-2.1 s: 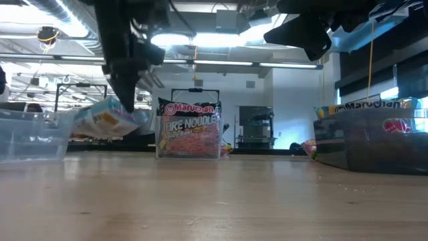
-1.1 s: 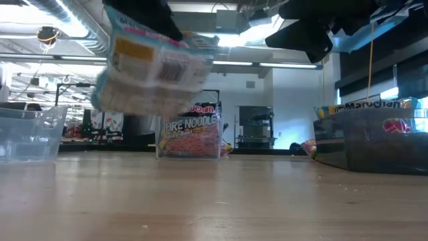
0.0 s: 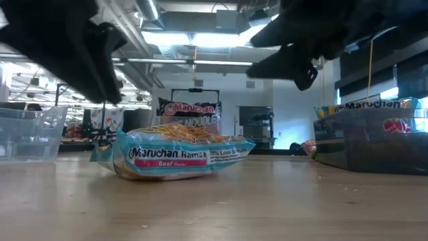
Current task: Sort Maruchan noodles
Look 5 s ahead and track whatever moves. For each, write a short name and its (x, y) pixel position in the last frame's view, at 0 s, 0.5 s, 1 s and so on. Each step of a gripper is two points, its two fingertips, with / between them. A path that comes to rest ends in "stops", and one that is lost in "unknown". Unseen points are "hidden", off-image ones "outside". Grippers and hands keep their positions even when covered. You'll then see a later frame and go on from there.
blue and yellow beef ramen packet: (177, 152) (175, 153) (173, 154) (180, 146) (190, 137) (211, 126) (237, 111) (248, 86) (259, 38) (259, 21) (255, 18)
robot's left gripper: (119, 104)/(105, 104) (108, 161)/(95, 170) (125, 160)/(116, 167) (139, 146)/(131, 152) (140, 142)/(131, 147) (123, 84)/(110, 79) (151, 75)/(145, 60) (167, 95)/(161, 88) (176, 59)/(166, 34) (203, 69)/(198, 43) (230, 62)/(236, 36)
robot's right gripper: (249, 47)/(247, 75) (215, 132)/(230, 160) (189, 133)/(204, 167) (180, 111)/(192, 151) (182, 119)/(187, 137) (202, 104)/(203, 116) (243, 86)/(238, 94) (252, 65)/(245, 73) (263, 14)/(257, 26) (257, 3)/(252, 15) (252, 3)/(248, 15)

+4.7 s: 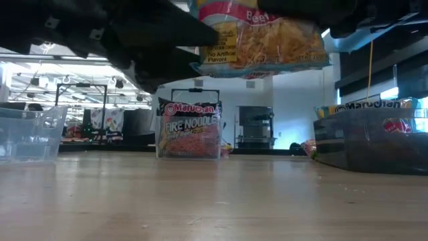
blue and yellow beef ramen packet: (258, 20) (251, 19) (242, 29) (235, 48) (222, 83) (209, 117) (207, 124) (223, 108) (298, 29) (376, 44) (384, 96)
robot's left gripper: (218, 66)/(219, 39) (229, 66)/(235, 42) (226, 59)/(228, 47) (214, 79)/(215, 72) (189, 136)/(190, 138) (183, 146)/(184, 148) (183, 145)/(183, 148) (182, 138)/(183, 142) (179, 132)/(175, 136) stops
robot's right gripper: (256, 7)/(251, 18) (243, 2)/(240, 14) outside/(238, 11) (255, 20)/(246, 43) outside/(237, 29) (208, 104)/(211, 112) (199, 125)/(202, 127) (206, 117)/(206, 118) (293, 35)/(287, 42) (369, 45)/(364, 48) (374, 94)/(370, 95)

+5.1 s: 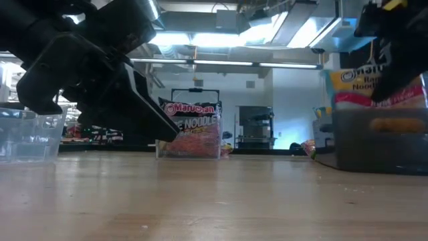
blue and yellow beef ramen packet: (380, 102) (387, 120) (391, 130) stops
pink and green chili shrimp ramen packet: (326, 149) (326, 149) (326, 149) (326, 149) (326, 149) (323, 149) (318, 149) (304, 149) (298, 149) stops
robot's left gripper: (178, 133)/(175, 138) (179, 133)/(175, 138) (179, 133)/(175, 138) (182, 137)/(180, 143) (190, 146)/(189, 154) (197, 148)/(198, 156) stops
robot's right gripper: (372, 100)/(368, 102) (376, 123)/(371, 124) (380, 99)/(372, 104) (334, 75)/(339, 75) (331, 105)/(335, 104) (347, 141)/(348, 141) (337, 147)/(338, 147) (314, 146)/(314, 146) (289, 139)/(289, 140) (302, 138)/(302, 138) (300, 145)/(314, 143)

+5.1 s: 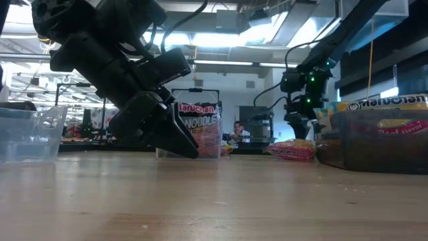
pink and green chili shrimp ramen packet: (296, 149) (285, 149) (275, 149) (273, 149) (272, 150) (273, 150) (274, 150) (272, 151) stops
robot's right gripper: (298, 149)/(314, 146) (282, 147)/(296, 150) (270, 142)/(282, 149) (278, 145)/(290, 151) (274, 146)/(283, 156) (276, 148)/(279, 152) (277, 147)/(278, 148) (279, 127)/(280, 127) (279, 126)/(279, 126) (281, 130)/(285, 134) (274, 140)/(286, 152)

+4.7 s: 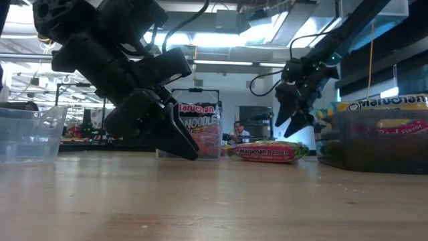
blue and yellow beef ramen packet: (281, 150) (281, 150) (279, 150) (276, 150) (277, 146) (278, 145) (278, 132) (276, 109) (274, 86) (250, 76) (240, 37)
pink and green chili shrimp ramen packet: (270, 151) (270, 151) (266, 152) (259, 152) (260, 152) (263, 152) stops
robot's left gripper: (198, 151)/(197, 159) (198, 151)/(197, 159) (198, 151)/(197, 159) (198, 151)/(197, 158) (198, 151)/(197, 158) (198, 151)/(197, 158) (198, 151)/(197, 158) (198, 151)/(197, 158) (196, 140)/(198, 150) (182, 107)/(183, 113) (175, 85)/(175, 90)
robot's right gripper: (275, 126)/(284, 136) (273, 142)/(283, 155) (274, 152)/(280, 159) (273, 152)/(276, 157) (270, 138)/(271, 140) (272, 139)/(272, 139) (278, 131)/(279, 132) (278, 100)/(278, 100) (265, 81)/(265, 82) (254, 75)/(253, 76) (239, 39)/(238, 41)

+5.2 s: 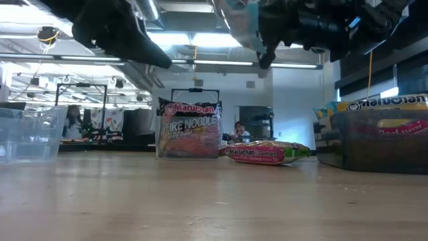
blue and yellow beef ramen packet: (239, 15) (238, 4) (236, 0) (232, 0) (226, 0) (216, 0) hidden hidden hidden hidden (148, 137)
robot's left gripper: (172, 63)/(172, 66) (182, 40)/(188, 27) outside outside outside outside outside outside outside outside outside
robot's right gripper: (237, 15)/(236, 17) outside outside outside outside outside outside outside outside outside (243, 9)/(238, 25)

